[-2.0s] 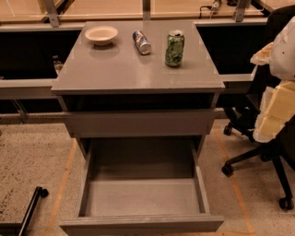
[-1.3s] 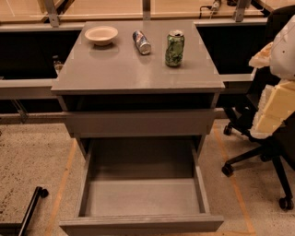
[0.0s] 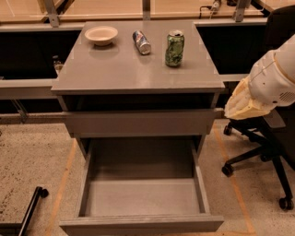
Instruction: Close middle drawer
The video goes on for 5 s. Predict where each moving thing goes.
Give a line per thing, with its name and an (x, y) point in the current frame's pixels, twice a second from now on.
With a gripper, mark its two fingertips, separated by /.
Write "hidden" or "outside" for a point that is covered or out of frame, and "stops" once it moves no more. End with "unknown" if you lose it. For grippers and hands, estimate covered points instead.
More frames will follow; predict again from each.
robot gripper: (226, 111)/(227, 116) (220, 119)/(221, 124) (214, 128)/(215, 132) (210, 138)/(211, 142) (205, 145)/(206, 149) (198, 150)/(198, 154) (195, 158)/(196, 161) (194, 161)/(195, 165) (193, 175)/(194, 179) (192, 194)/(194, 198) (191, 212)/(194, 217)

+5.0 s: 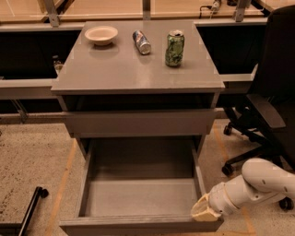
gray wooden drawer: (142, 185) (142, 185) (142, 180) (142, 175) (142, 168) (142, 162) (142, 162) (142, 149) (142, 147) (142, 143) (142, 133)
robot gripper: (191, 212)/(194, 217) (189, 232)/(192, 234) (188, 233)/(190, 234) (186, 229)/(189, 234) (183, 223)/(185, 227) (180, 215)/(182, 219) (178, 210)/(180, 214) (173, 198)/(176, 202) (173, 197)/(175, 201) (172, 187)/(174, 191) (171, 182)/(173, 185)

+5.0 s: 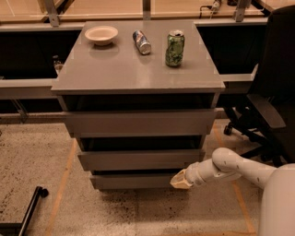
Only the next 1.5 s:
robot gripper: (171, 182)/(173, 185) (173, 176)/(173, 192) (176, 170)/(174, 198) (177, 165)/(174, 203)

